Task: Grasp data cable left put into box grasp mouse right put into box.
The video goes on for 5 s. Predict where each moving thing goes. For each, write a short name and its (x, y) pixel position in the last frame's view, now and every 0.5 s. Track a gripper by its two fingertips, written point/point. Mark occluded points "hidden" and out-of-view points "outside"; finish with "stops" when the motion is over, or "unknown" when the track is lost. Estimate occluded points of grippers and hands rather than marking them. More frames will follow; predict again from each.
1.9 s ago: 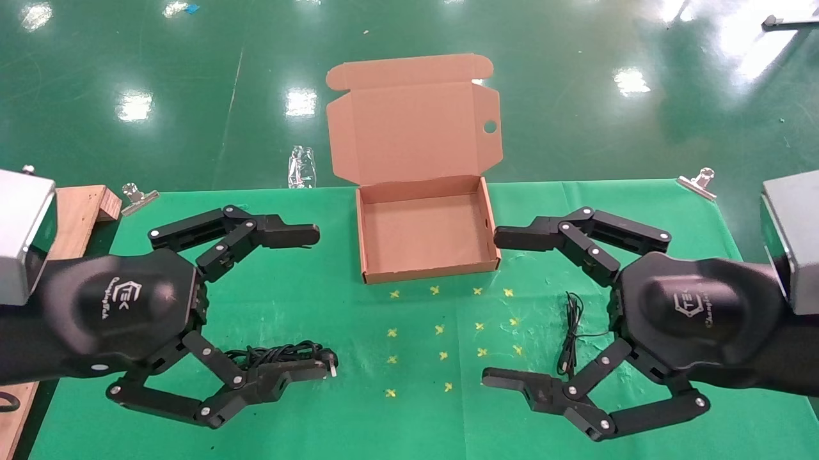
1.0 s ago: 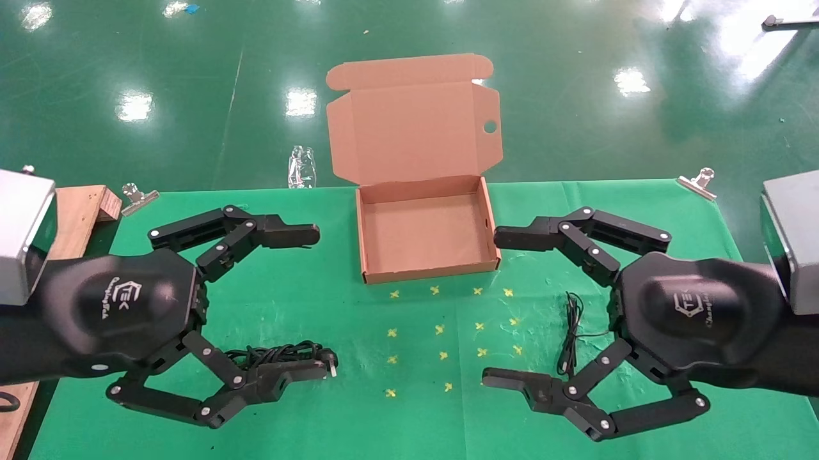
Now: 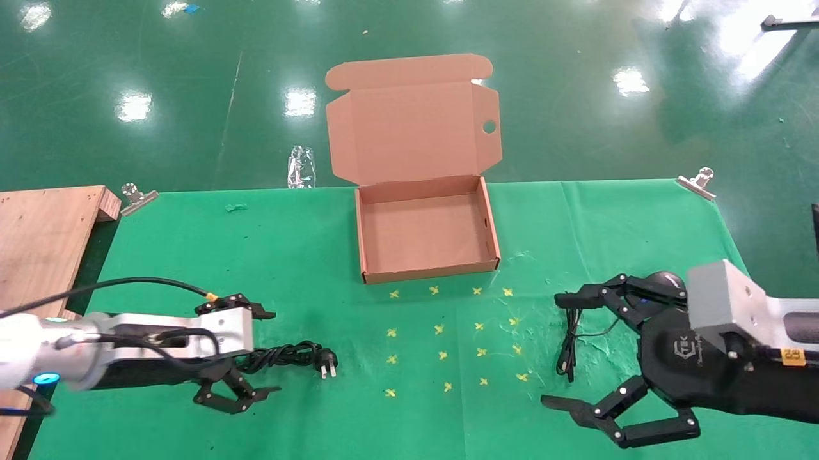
black bundled power cable: (276, 358) (276, 358) (276, 358) (276, 358) (276, 358) (277, 356) (278, 354) (278, 347) (279, 341) (305, 317) (426, 208)
black wired mouse: (655, 294) (655, 294) (655, 294) (655, 294) (655, 294) (655, 294) (655, 294) (655, 294) (655, 294) (658, 286) (669, 248)
robot's left gripper: (273, 388)/(273, 331) (279, 372)/(276, 322) (275, 372)/(271, 322) (276, 372)/(271, 322) (276, 372)/(271, 322) (275, 372)/(271, 323) (277, 368)/(274, 326) (279, 358)/(277, 335) (279, 351)/(278, 341) (288, 321)/(287, 311) (403, 238)/(402, 228)
robot's right gripper: (562, 387)/(571, 309) (580, 402)/(589, 328) (600, 428)/(596, 360) (602, 390)/(578, 336) (594, 364)/(568, 317) (593, 356)/(567, 310) (590, 355)/(568, 315) (583, 348)/(570, 325) (577, 340)/(574, 334) (604, 297)/(602, 293) (656, 205)/(654, 200)

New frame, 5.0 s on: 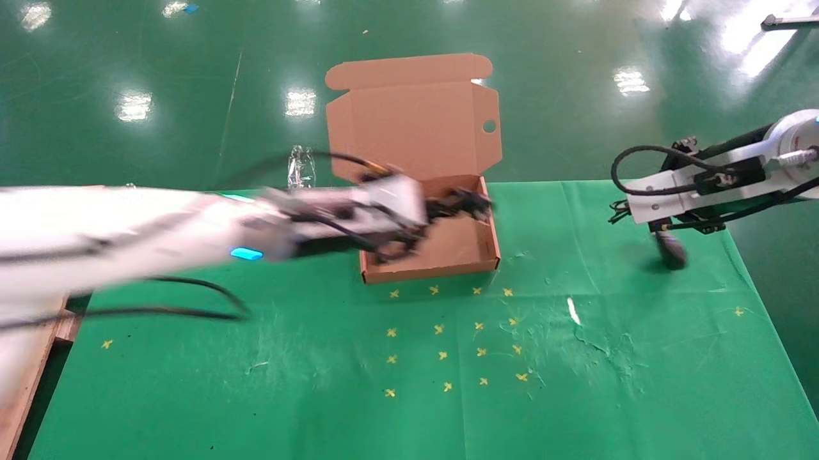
black bundled power cable: (426, 208) (436, 221) stops
black wired mouse: (669, 248) (636, 238) (586, 189) (488, 208) (389, 226) (409, 241) (421, 249) stops
robot's left gripper: (403, 238)/(402, 228) (431, 234)/(431, 224) (409, 215)/(407, 201) (296, 160)/(281, 132) (287, 164)/(264, 124) (285, 165)/(260, 122) (286, 165)/(261, 122) (286, 165)/(261, 122) (286, 165)/(261, 122) (285, 185)/(259, 144) (299, 239)/(272, 201)
robot's right gripper: (656, 205)/(654, 200) (671, 164)/(670, 159) (612, 119)/(611, 114) (466, 118)/(464, 114) (432, 169)/(429, 165) (449, 183)/(447, 179) (448, 198)/(441, 185) (431, 259)/(424, 222) (427, 299)/(429, 238) (449, 321)/(459, 243) (501, 347)/(509, 246)

